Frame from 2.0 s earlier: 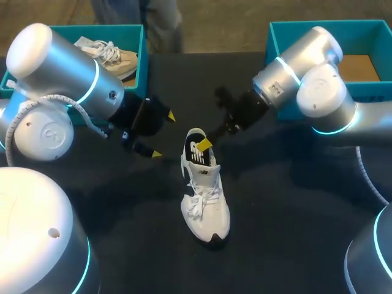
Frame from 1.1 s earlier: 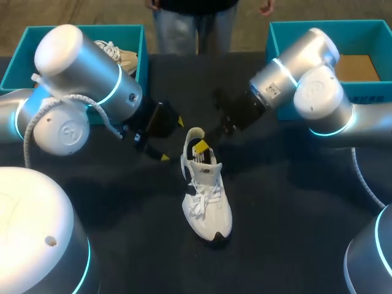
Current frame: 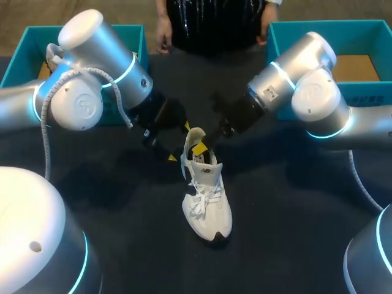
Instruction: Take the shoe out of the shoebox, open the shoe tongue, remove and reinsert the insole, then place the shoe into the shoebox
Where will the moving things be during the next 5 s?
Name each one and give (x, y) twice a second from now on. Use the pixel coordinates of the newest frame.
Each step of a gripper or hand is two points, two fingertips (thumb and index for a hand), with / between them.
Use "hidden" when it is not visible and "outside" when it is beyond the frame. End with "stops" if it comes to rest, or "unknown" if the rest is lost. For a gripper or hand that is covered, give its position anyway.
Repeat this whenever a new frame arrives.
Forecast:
hand on the left: (170, 47)/(166, 53) (172, 47)/(167, 53) (172, 48)/(167, 53) (163, 48)/(159, 58) (147, 47)/(147, 67) (163, 36)/(173, 47) (171, 39)/(173, 49) (179, 43)/(173, 51) (174, 46)/(167, 54) (170, 49)/(160, 56) (169, 50)/(160, 58)
hand on the right: (262, 38)/(258, 43) (266, 42)/(264, 47) (267, 42)/(264, 48) (267, 42)/(263, 49) (266, 42)/(262, 50) (266, 40)/(264, 48) outside outside outside (271, 40)/(268, 48) (268, 40)/(266, 48)
robot's left gripper: (186, 133)/(174, 159) (185, 135)/(173, 161) (185, 136)/(173, 162) (184, 136)/(172, 162) (177, 134)/(166, 159) (165, 128)/(152, 153) (156, 126)/(142, 152) (145, 119)/(131, 145) (138, 115)/(124, 141) (134, 111)/(121, 138) (126, 108)/(113, 135)
robot's right gripper: (194, 153)/(195, 151) (193, 148)/(196, 140) (193, 132)/(198, 122) (201, 132)/(202, 131) (206, 135)/(206, 135) (198, 139)/(198, 139) (200, 143)/(200, 143) (201, 143)/(201, 143) (198, 151)/(198, 151) (197, 156)/(197, 156) (201, 158)/(201, 158)

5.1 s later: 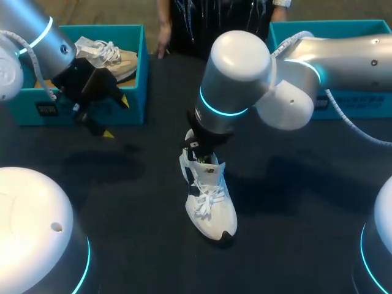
robot's right gripper: (200, 158)/(200, 158) (199, 163)/(199, 163) (195, 159)/(195, 159) (197, 163)/(197, 163) (196, 161)/(196, 161) (198, 161)/(198, 161) (198, 162)/(198, 162) (201, 162)/(201, 162) (204, 165)/(204, 165) (192, 168)/(213, 163) (187, 170)/(218, 163)

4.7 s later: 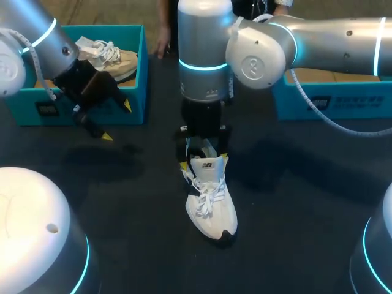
robot's right gripper: (187, 169)/(217, 163) (187, 169)/(218, 163) (186, 169)/(218, 163) (185, 162)/(220, 155) (180, 169)/(213, 165) (196, 184)/(211, 183) (203, 182)/(217, 180) (204, 176)/(216, 174) (200, 173)/(213, 170) (198, 167)/(212, 163) (196, 157)/(211, 152)

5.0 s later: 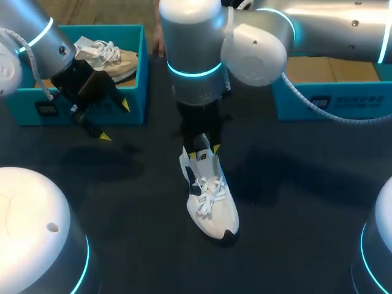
white sneaker: (209, 187) (209, 187) (209, 187) (209, 187) (209, 187) (209, 187) (209, 187) (209, 187) (209, 187) (211, 182) (213, 165)
hand on the left: (167, 50)/(161, 57) (167, 45)/(163, 51) (166, 47)/(164, 52) (165, 48)/(165, 53) (162, 47)/(160, 53) (159, 47)/(154, 53) (162, 29)/(162, 41) outside (163, 7)/(162, 14) (138, 11)/(138, 20) (119, 16)/(118, 26)
robot's left gripper: (125, 113)/(109, 138) (124, 101)/(107, 128) (101, 93)/(83, 118) (76, 90)/(59, 116) (71, 87)/(53, 113) stops
robot's right gripper: (196, 157)/(211, 152) (204, 155)/(220, 149) (197, 153)/(218, 138) (192, 154)/(211, 130) (186, 153)/(204, 128) (192, 146)/(200, 118) (199, 146)/(193, 121) (200, 149)/(193, 125) (199, 154)/(193, 131) (199, 145)/(197, 139) (200, 127)/(199, 123)

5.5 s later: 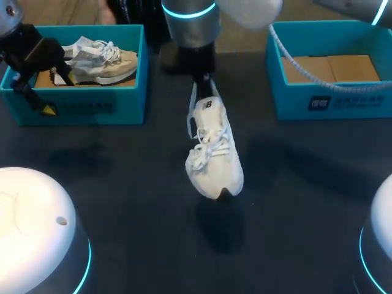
white sneaker: (213, 141) (213, 139) (213, 139) (265, 114) (315, 93) (338, 81) (348, 78) (372, 74) (384, 72) (390, 70) (366, 64)
hand on the left: (115, 22)/(112, 29) (121, 22)/(118, 29) (111, 22)/(109, 29) (121, 15)/(119, 23) outside (146, 10)/(139, 17) (139, 13)/(139, 24) (145, 14)/(146, 25) outside outside outside
hand on the right: outside outside outside (184, 13)/(188, 20) (204, 17)/(209, 22) (203, 15)/(209, 19) (203, 14)/(208, 17) (205, 5)/(211, 6) (235, 5)/(240, 8) (282, 12)/(288, 17) outside
robot's right gripper: (207, 98)/(207, 94) (208, 94)/(208, 90) (208, 94)/(209, 90) (249, 70)/(248, 66) (297, 52)/(296, 48) (317, 42)/(316, 38) (317, 41)/(316, 38) (347, 40)/(346, 36) (385, 38)/(385, 35) outside outside

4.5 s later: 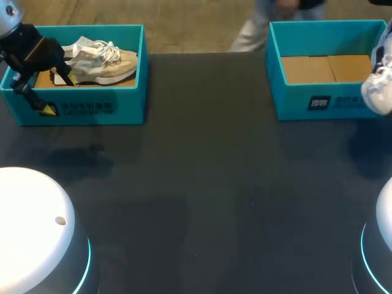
white sneaker: (390, 70) (366, 64) (358, 56) (352, 44) (350, 37) (352, 44) (352, 53) (351, 59) (350, 65) (349, 71) (346, 78)

